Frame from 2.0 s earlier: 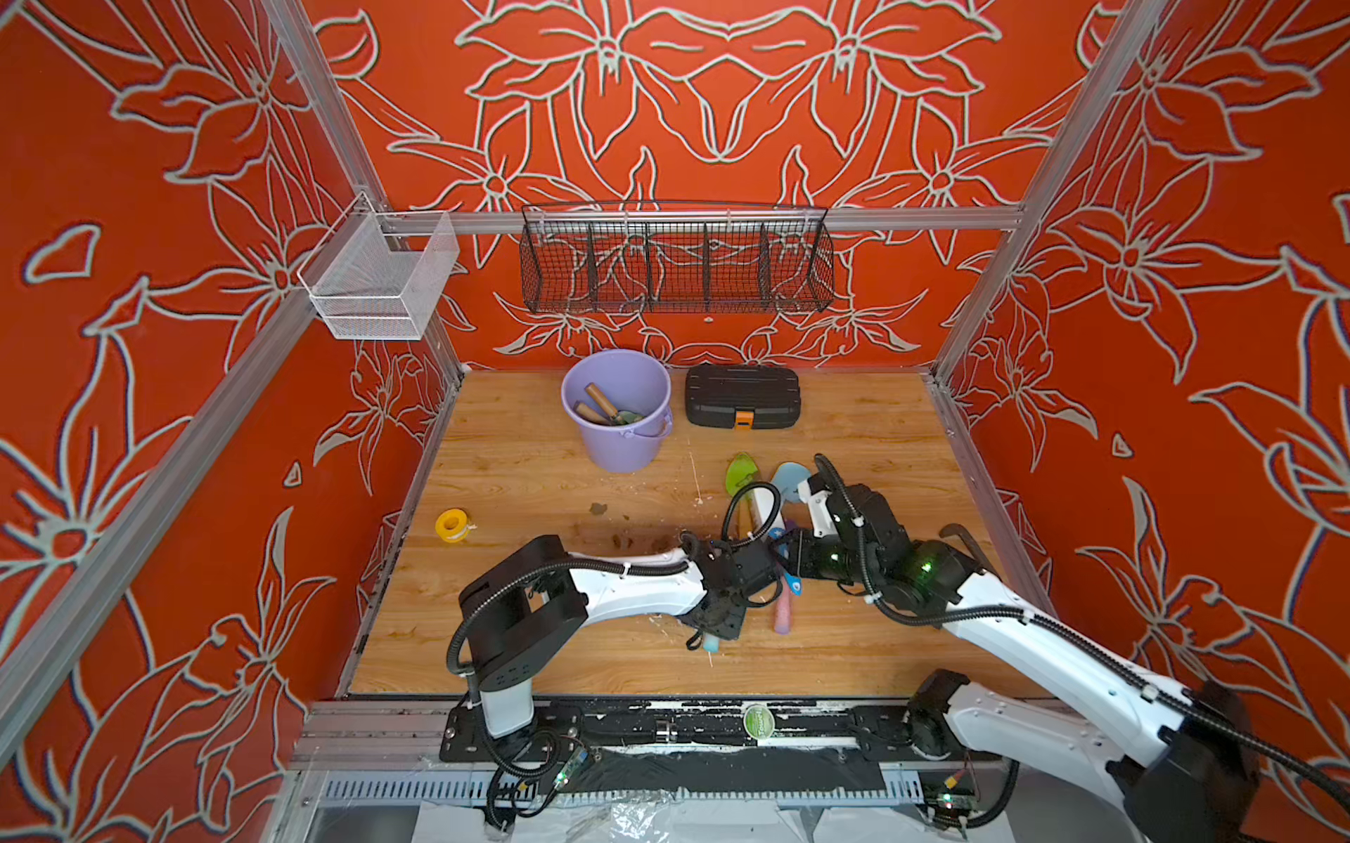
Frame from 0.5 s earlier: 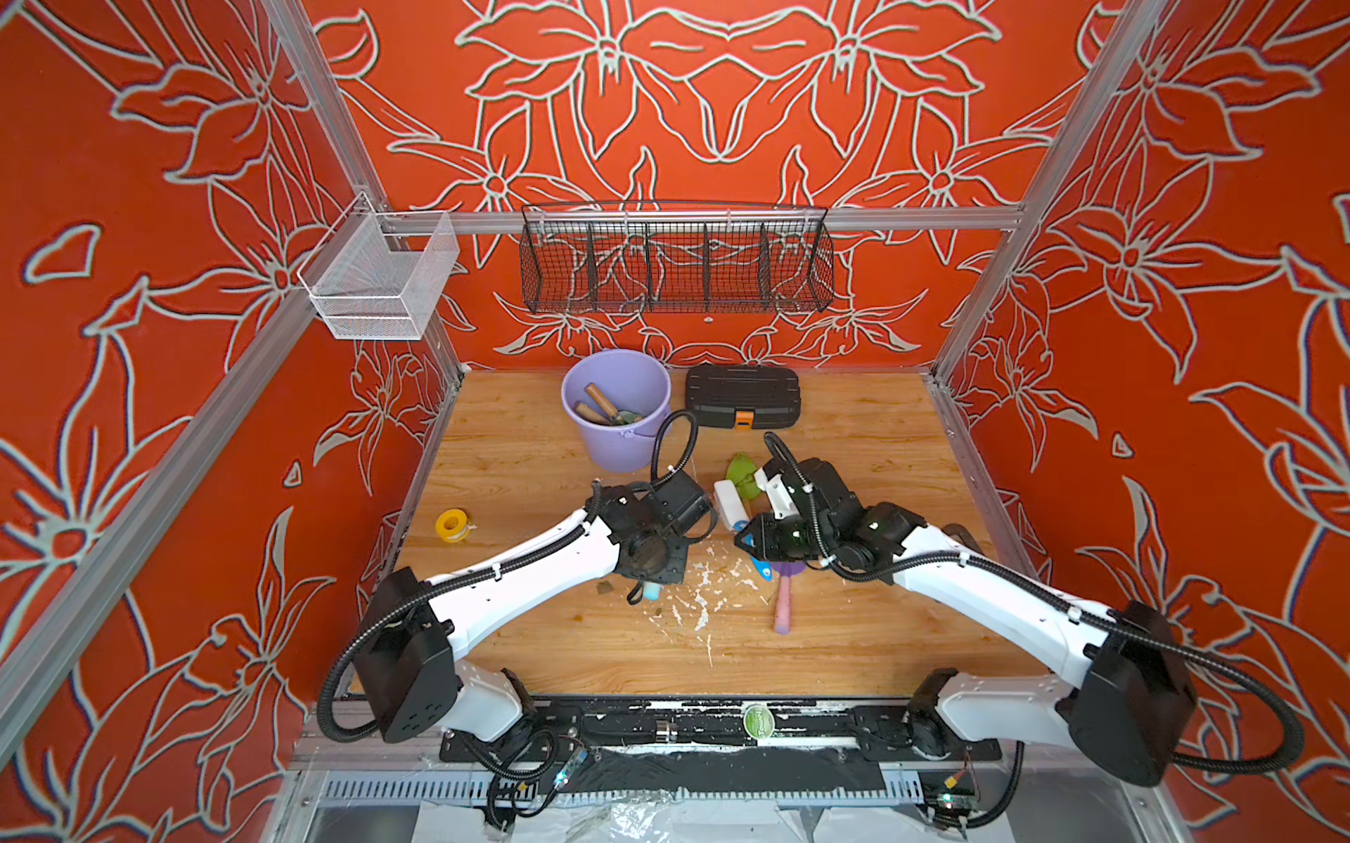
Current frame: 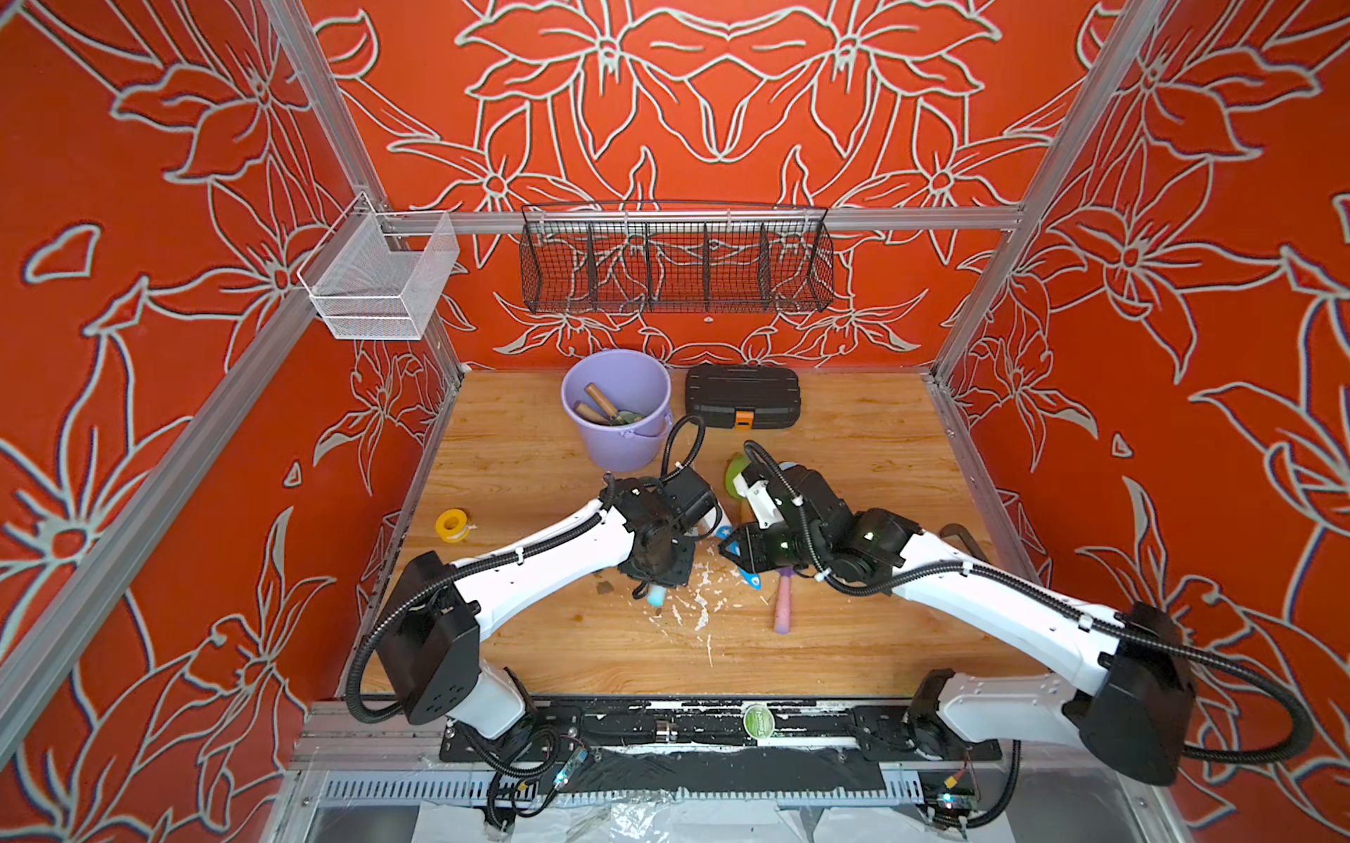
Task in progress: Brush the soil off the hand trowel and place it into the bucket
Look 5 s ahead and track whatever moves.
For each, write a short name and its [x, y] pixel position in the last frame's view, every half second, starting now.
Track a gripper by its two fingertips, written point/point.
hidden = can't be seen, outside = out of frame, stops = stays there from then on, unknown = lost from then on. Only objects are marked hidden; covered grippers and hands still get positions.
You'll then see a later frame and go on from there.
light blue hand trowel: [673, 556] [675, 563] [669, 563] [665, 563] [662, 563] [659, 564] [658, 565] [657, 564] [647, 558] [633, 551] [633, 552]
white brush with blue handle: [732, 542] [717, 558] [714, 547] [707, 551] [710, 547] [707, 540] [700, 539] [702, 524] [700, 513] [681, 533] [666, 529]
robot's left gripper: [659, 573]/[670, 575] [662, 582]/[673, 584] [655, 587]/[666, 589] [650, 584]/[662, 585] [647, 585]/[659, 586] [644, 588]/[655, 589] [657, 588]/[665, 585] [656, 587]/[664, 584] [631, 579]/[641, 576] [621, 571]/[632, 572] [622, 572]/[633, 573]
robot's right gripper: [720, 550]/[729, 548] [705, 574]/[714, 572] [711, 558]/[720, 555] [690, 570]/[699, 567] [696, 577]/[705, 574] [703, 547]/[712, 545] [694, 558]/[701, 556] [698, 542]/[705, 540] [703, 515]/[711, 514] [675, 555]/[682, 553] [656, 547]/[663, 544]

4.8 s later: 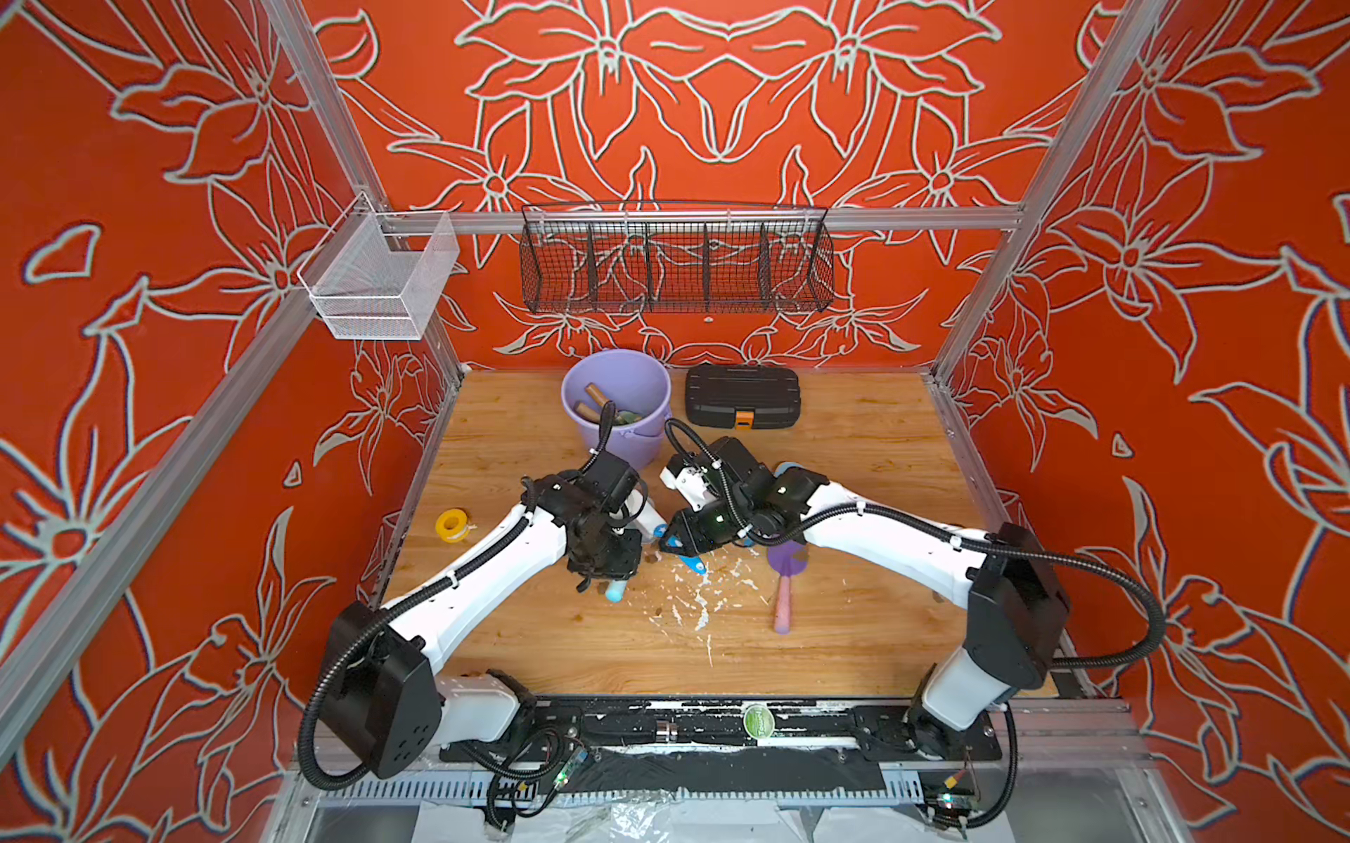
light blue hand trowel: [633, 552] [633, 552] [635, 552] [638, 548] [643, 538] [649, 527] [651, 519] [650, 514] [650, 512] [649, 515] [639, 494]
white brush with blue handle: [667, 529] [665, 529] [684, 509] [678, 531] [688, 527] [705, 510] [710, 504] [699, 516] stops
robot's left gripper: [622, 572]/[632, 572] [623, 571]/[634, 572] [624, 572]/[635, 573] [628, 571]/[638, 571] [656, 582]/[665, 579] [652, 546]/[657, 539] [650, 534]/[652, 526] [651, 531]/[653, 523] [651, 530]/[653, 522] [649, 532]/[652, 524] [640, 528]/[644, 521]
robot's right gripper: [661, 548]/[668, 545] [656, 549]/[663, 547] [689, 518]/[698, 516] [670, 535]/[677, 533] [706, 531]/[713, 532] [723, 519]/[730, 521] [706, 513]/[710, 517] [694, 527]/[697, 530] [688, 542]/[692, 546] [696, 537]/[701, 540] [697, 526]/[703, 529]

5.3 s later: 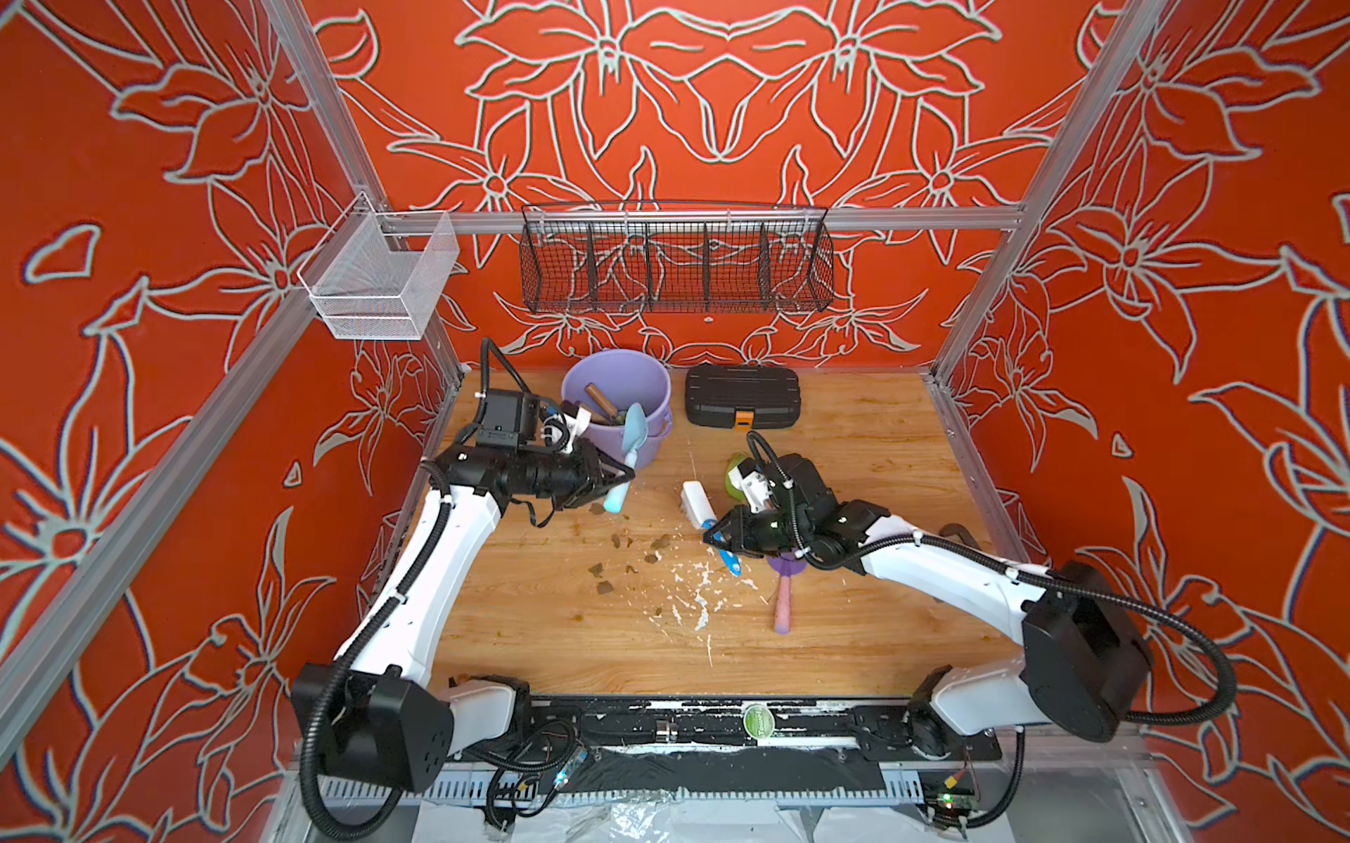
light blue hand trowel: [627, 457] [618, 410] [616, 400] [624, 409] hidden [624, 409] stops
green trowel with yellow handle: [745, 502] [745, 502] [745, 502] [745, 502] [745, 502] [745, 502] [745, 502] [742, 502] [727, 506] [712, 511] [690, 529]
white brush with blue handle: [711, 527] [709, 530] [707, 529] [708, 529] [726, 531] [779, 529] [807, 540] [809, 538] [801, 532] [794, 525] [770, 527]
robot's left gripper: [625, 482]/[632, 476] [614, 428]/[622, 423] [616, 415]/[624, 410] [607, 407]/[624, 399] [641, 443]/[662, 441] [700, 528]/[723, 526] [742, 523]/[763, 522] [737, 527]/[756, 527] [735, 524]/[744, 525] [709, 527]/[719, 529] [672, 555]/[683, 558]
robot's right gripper: [705, 539]/[712, 541] [703, 545]/[711, 547] [701, 542]/[708, 543] [701, 542]/[708, 543] [722, 542]/[729, 543] [769, 541]/[776, 544] [800, 549]/[807, 553] [801, 549]/[807, 554] [799, 548]/[805, 552] [789, 534]/[795, 537] [765, 536]/[772, 539]

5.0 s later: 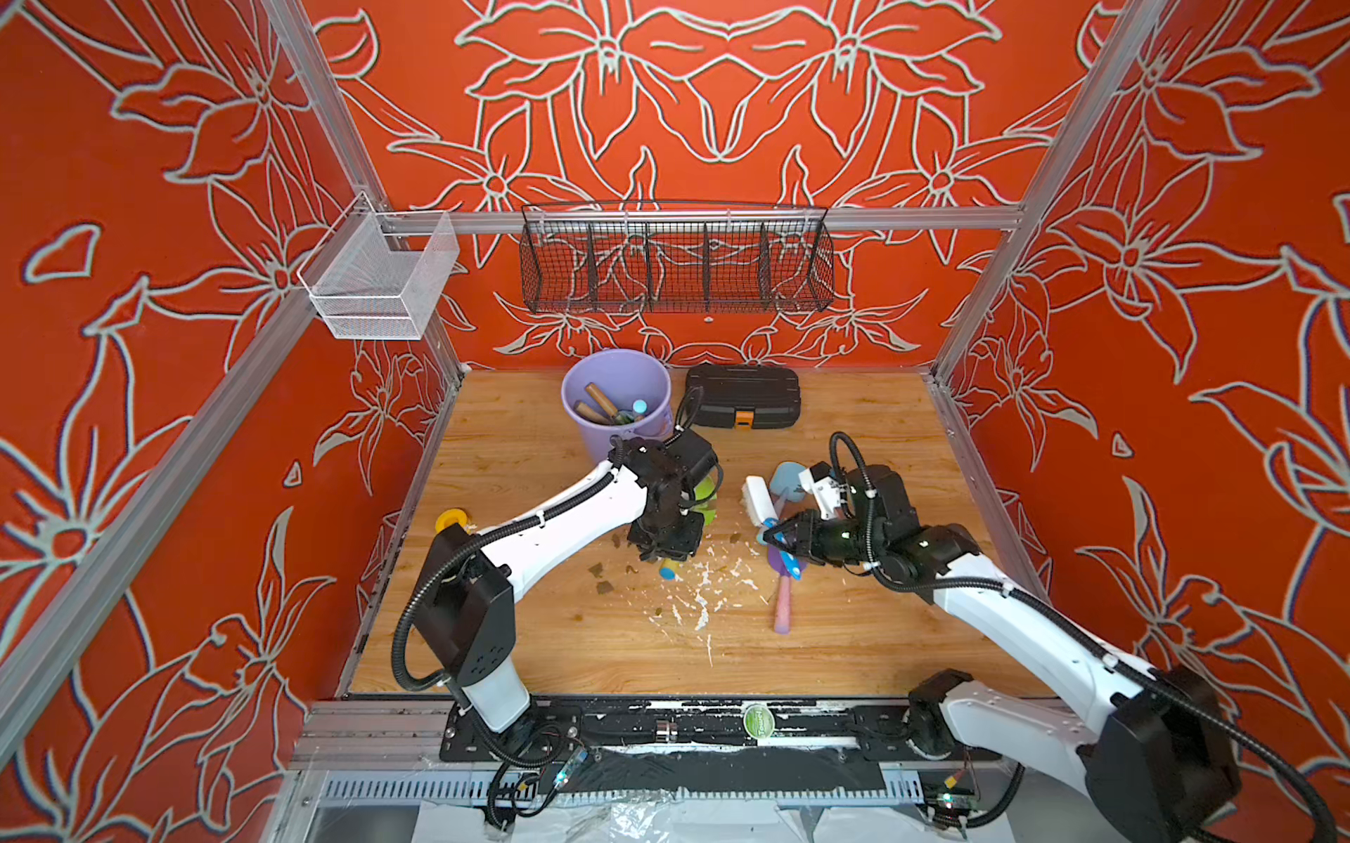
green trowel with yellow handle: [690, 529] [679, 537] [673, 540] [662, 549] [654, 556] stops
white brush with blue handle: [770, 527] [747, 531] [721, 540] [708, 520] [697, 508] [684, 539] [688, 514] [682, 526] [675, 545] stops
robot's left gripper: [672, 555]/[683, 558] [663, 566]/[674, 568] [657, 568]/[668, 570] [646, 573]/[657, 574] [637, 581]/[648, 582] stops
robot's right gripper: [765, 536]/[772, 539] [743, 544]/[750, 544] [717, 554]/[725, 553] [697, 526]/[705, 526] [695, 521]/[703, 520] [674, 560]/[681, 559] [686, 528]/[694, 528] [670, 545]/[677, 545] [670, 556]/[678, 556] [679, 529]/[686, 528] [665, 564]/[672, 562]

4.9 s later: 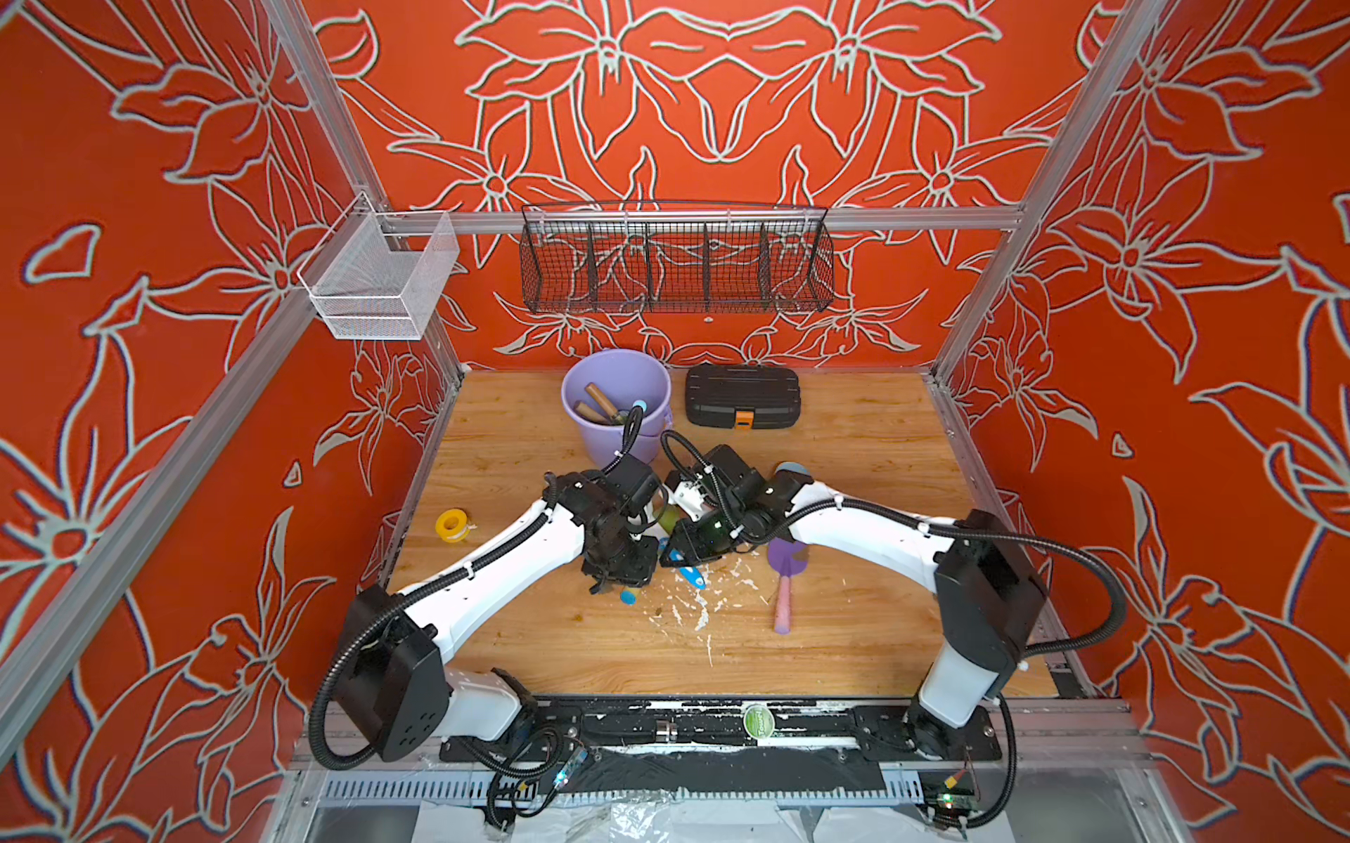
green trowel with yellow handle: [650, 554] [645, 555] [645, 557] [643, 559] [645, 550] [654, 530] [654, 516] [654, 506] [650, 503] [639, 497] [633, 488]
white brush with blue handle: [671, 542] [672, 519] [671, 524] [671, 543] [687, 510] [711, 507] [715, 507] [704, 489] [689, 495] [694, 495] [704, 497]
robot's left gripper: [635, 580]/[646, 581] [631, 580]/[642, 581] [631, 584]/[642, 585] [627, 584]/[638, 585] [623, 580]/[634, 581] [642, 557]/[650, 553] [644, 540]/[646, 533] [646, 534]/[647, 526] [643, 536]/[645, 528] [639, 536]/[641, 528] [621, 514]/[626, 508]
robot's right gripper: [663, 562]/[670, 561] [670, 530]/[677, 530] [658, 547]/[663, 545] [667, 566]/[670, 565] [679, 534]/[683, 534] [705, 527]/[708, 528] [704, 529]/[706, 530] [689, 503]/[688, 505] [675, 512]/[675, 514] [685, 506]/[685, 508] [692, 512]/[692, 515]

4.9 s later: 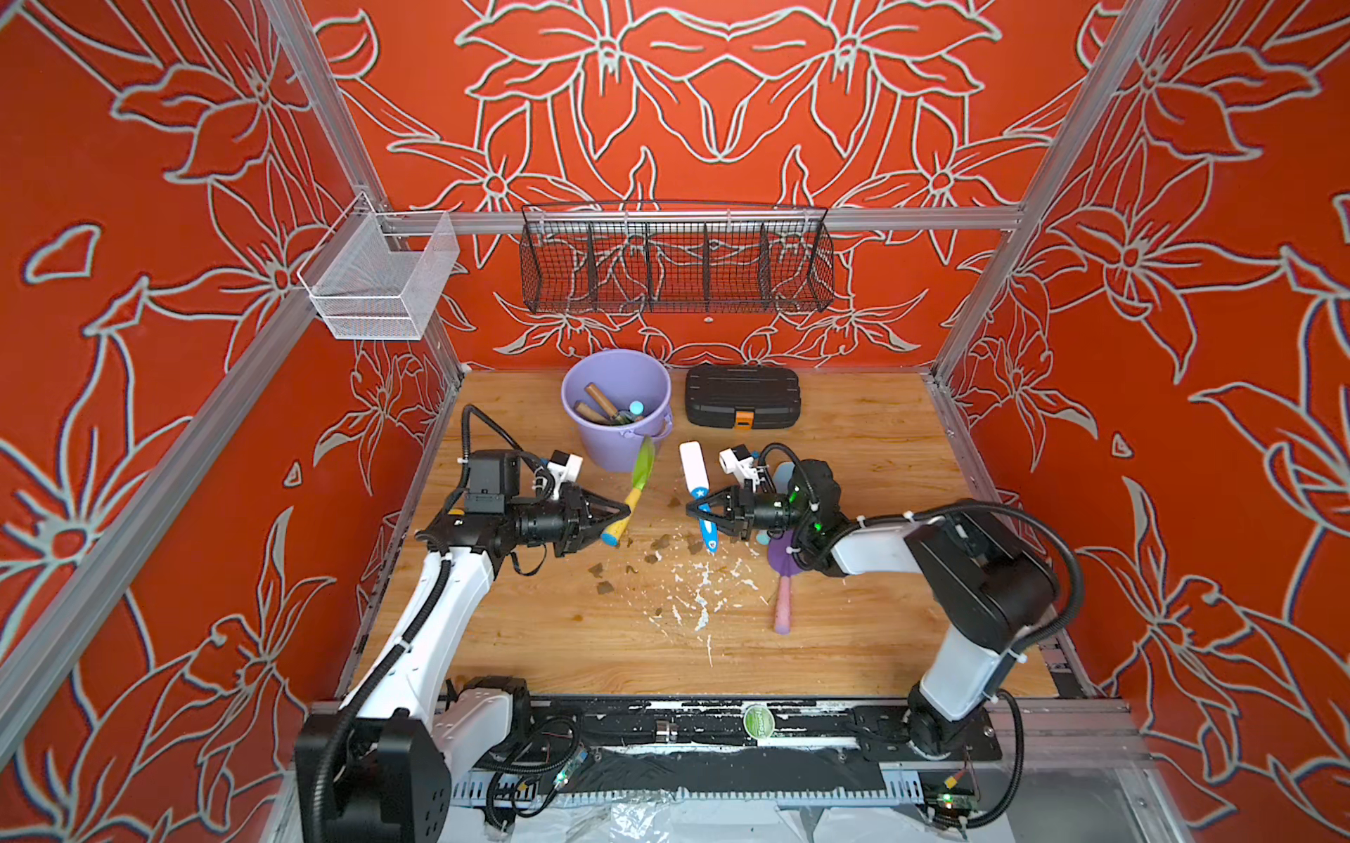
green trowel with yellow handle: [631, 491] [631, 485] [628, 458] [627, 415] [629, 397] stops
white brush with blue handle: [698, 495] [718, 504] [726, 512] [724, 512] [722, 510] [716, 510] [707, 509] [698, 508] stops
robot's left gripper: [625, 520]/[628, 513] [620, 533]/[630, 530] [619, 490]/[629, 488] [611, 424]/[621, 422] [607, 407]/[628, 403] [627, 457]/[658, 443] [674, 478]/[701, 464] [691, 477]/[704, 468] [695, 475]/[703, 470] stops
robot's right gripper: [688, 509]/[688, 512] [710, 521]/[711, 523] [715, 532]/[717, 533] [713, 529]/[714, 530] [712, 530]/[714, 531] [705, 529]/[706, 530] [690, 529]/[691, 530] [684, 523]/[685, 525] [681, 522]/[683, 524] [697, 505]/[707, 509] [711, 516]/[730, 513]

